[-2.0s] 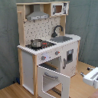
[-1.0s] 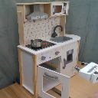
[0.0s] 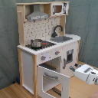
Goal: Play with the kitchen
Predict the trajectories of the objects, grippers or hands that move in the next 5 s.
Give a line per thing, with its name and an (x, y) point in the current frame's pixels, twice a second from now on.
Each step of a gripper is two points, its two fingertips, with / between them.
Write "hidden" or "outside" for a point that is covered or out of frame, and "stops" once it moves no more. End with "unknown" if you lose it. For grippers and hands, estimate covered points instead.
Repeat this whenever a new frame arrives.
gripper: (71, 67)/(75, 64) (71, 67)/(74, 66) (71, 69)/(73, 68) (70, 70)/(72, 70) (69, 71)/(70, 72) (68, 73)/(68, 75) (65, 75)/(65, 78) (62, 77)/(62, 81) (59, 79)/(58, 84) (57, 81)/(56, 88) (57, 83)/(55, 90)

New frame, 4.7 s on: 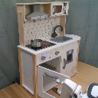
white oven door with window: (53, 87) (53, 87) (53, 87) (53, 87) (53, 87) (53, 87) (54, 85) (55, 82) (55, 81) (54, 80) (53, 79)
gripper: (57, 82)/(56, 89) (57, 83)/(55, 90) (56, 82)/(54, 90) (57, 83)/(54, 91) (59, 83)/(56, 91) (63, 82)/(60, 90) (66, 78)/(64, 86) (69, 74)/(66, 81) (68, 71)/(65, 78) (64, 69)/(62, 77) (63, 66)/(61, 73)

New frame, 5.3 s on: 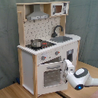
white oven door with window: (53, 78) (52, 77) (50, 75) (49, 75) stops
gripper: (62, 62)/(60, 69) (61, 61)/(59, 68) (59, 60)/(57, 67) (59, 58)/(57, 66) (62, 59)/(61, 66) (64, 60)/(62, 68) (66, 61)/(64, 68) (67, 60)/(66, 67) (69, 59)/(68, 65) (70, 59)/(69, 65) (69, 59)/(70, 64)

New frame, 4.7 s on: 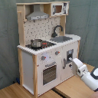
gripper: (70, 59)/(70, 65) (69, 59)/(70, 64) (68, 58)/(69, 62) (64, 59)/(67, 62) (60, 59)/(63, 63) (57, 57)/(61, 62) (54, 56)/(57, 61) (52, 56)/(54, 62) (50, 55)/(52, 62) (48, 53)/(50, 60) (45, 53)/(47, 60)

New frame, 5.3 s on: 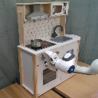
gripper: (43, 55)/(45, 62) (43, 57)/(44, 60) (43, 58)/(43, 58) (43, 58)/(43, 58) (43, 58)/(43, 58) (43, 58)/(43, 58) (43, 58)/(43, 58) (43, 58)/(43, 58) (43, 58)/(43, 58) (43, 57)/(43, 57) (40, 59)/(46, 56)

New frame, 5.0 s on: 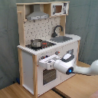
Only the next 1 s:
gripper: (40, 59)/(46, 56) (42, 59)/(49, 57) (46, 59)/(53, 57)

